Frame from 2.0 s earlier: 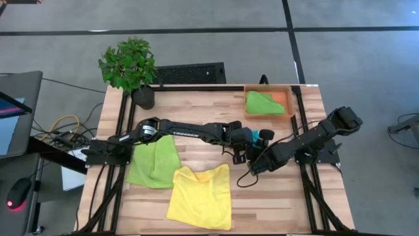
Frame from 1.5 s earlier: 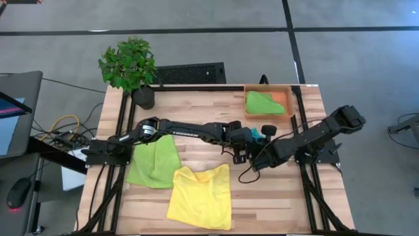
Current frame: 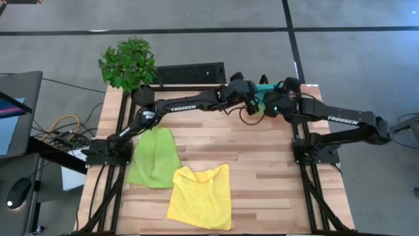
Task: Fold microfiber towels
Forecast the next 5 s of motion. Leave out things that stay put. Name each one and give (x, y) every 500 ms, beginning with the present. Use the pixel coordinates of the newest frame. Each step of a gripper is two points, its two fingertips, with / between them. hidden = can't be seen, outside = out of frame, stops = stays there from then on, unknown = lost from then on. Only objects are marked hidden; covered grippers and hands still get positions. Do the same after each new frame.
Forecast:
robot's left gripper: (256, 88)/(256, 88) (254, 83)/(254, 83) (251, 95)/(251, 95) (251, 103)/(251, 103) (247, 103)/(249, 107) (246, 103)/(249, 109) (241, 102)/(244, 109) (221, 124)/(223, 132) (205, 162)/(208, 171) (189, 163)/(192, 171) (178, 160)/(182, 168)
robot's right gripper: (276, 86)/(276, 86) (274, 77)/(274, 77) (271, 89)/(271, 89) (270, 101)/(270, 100) (270, 104)/(271, 101) (269, 108)/(272, 99) (266, 103)/(271, 94) (263, 115)/(268, 104) (259, 132)/(261, 120) (256, 145)/(256, 133) (243, 157)/(242, 145)

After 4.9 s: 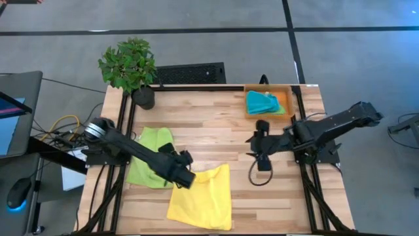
yellow microfiber towel: (202, 197) (202, 197) (202, 197) (202, 196) (204, 194) (206, 191) (207, 189) stops
robot's left gripper: (178, 160)/(182, 167) (180, 163)/(183, 170) (182, 165)/(185, 172) (182, 165)/(185, 172) (184, 163)/(188, 170) (196, 163)/(196, 170) (198, 166)/(198, 173) (198, 167)/(197, 175) (192, 170)/(191, 177) (183, 164)/(183, 171) (180, 161)/(182, 168)
robot's right gripper: (246, 154)/(246, 142) (234, 166)/(232, 156) (227, 170)/(224, 160) (225, 167)/(224, 164) (229, 160)/(228, 160) (231, 159)/(231, 159) (234, 157)/(234, 157) (233, 156)/(233, 155) (234, 155)/(233, 155) (236, 155)/(236, 155) (237, 155)/(237, 155)

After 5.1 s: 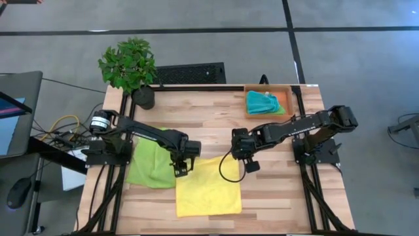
yellow microfiber towel: (209, 187) (209, 186) (209, 186) (209, 183) (210, 175) (211, 181) (211, 184) stops
robot's left gripper: (180, 161)/(182, 168) (181, 160)/(182, 167) (181, 161)/(182, 164) (183, 157)/(183, 157) (185, 154)/(185, 154) (185, 169)/(185, 169) (187, 184)/(187, 184) (184, 192)/(184, 192) (185, 194)/(186, 196) (185, 196)/(187, 202) (187, 172)/(189, 177)
robot's right gripper: (238, 155)/(238, 155) (238, 155)/(238, 155) (238, 155)/(238, 154) (238, 150)/(237, 149) (241, 147)/(241, 146) (243, 164)/(243, 163) (241, 179)/(241, 178) (242, 187)/(242, 187) (242, 189)/(240, 185) (248, 190)/(242, 180) (246, 189)/(241, 179)

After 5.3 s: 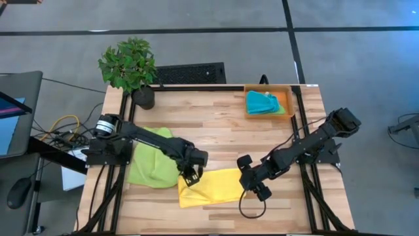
yellow microfiber towel: (211, 187) (211, 187) (213, 187) (216, 186) (224, 184) (230, 184) (247, 185) stops
robot's left gripper: (187, 172)/(189, 176) (184, 176)/(186, 181) (185, 181)/(185, 182) (197, 180)/(197, 181) (217, 180)/(217, 180) (232, 174)/(232, 174) (249, 176)/(249, 176) (249, 176)/(249, 176) (250, 177)/(250, 177) (254, 177)/(254, 177) (255, 176)/(255, 176)
robot's right gripper: (246, 189)/(241, 179) (246, 189)/(240, 179) (248, 188)/(242, 178) (251, 186)/(245, 176) (255, 175)/(251, 165) (258, 176)/(254, 165) (262, 179)/(258, 168) (262, 183)/(258, 172) (261, 185)/(258, 174) (259, 177)/(258, 167) (255, 173)/(255, 163)

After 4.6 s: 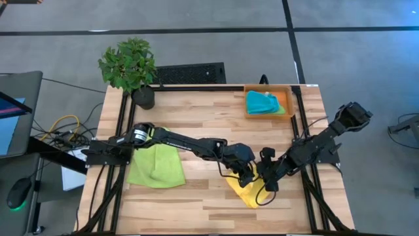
yellow microfiber towel: (249, 185) (248, 182) (249, 181) (253, 180) (254, 182) (255, 182) stops
robot's left gripper: (255, 176)/(255, 176) (255, 177)/(255, 177) (255, 176)/(255, 176) (258, 169)/(258, 169) (261, 175)/(261, 175) (266, 181)/(266, 181) (266, 178)/(266, 178) (266, 182)/(266, 183) (268, 183)/(269, 187) (270, 187)/(269, 194) (263, 180)/(264, 188)
robot's right gripper: (259, 177)/(258, 167) (255, 172)/(255, 162) (256, 175)/(255, 165) (264, 178)/(262, 167) (265, 176)/(263, 165) (267, 172)/(266, 161) stops

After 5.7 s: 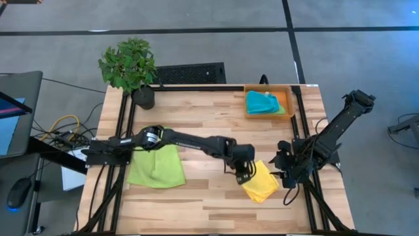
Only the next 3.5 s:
robot's right gripper: (270, 173)/(269, 163) (270, 173)/(269, 162) (270, 173)/(269, 162) (268, 169)/(267, 158) (263, 163)/(262, 153) (261, 164)/(260, 154) (260, 165)/(257, 155) (261, 168)/(259, 160)

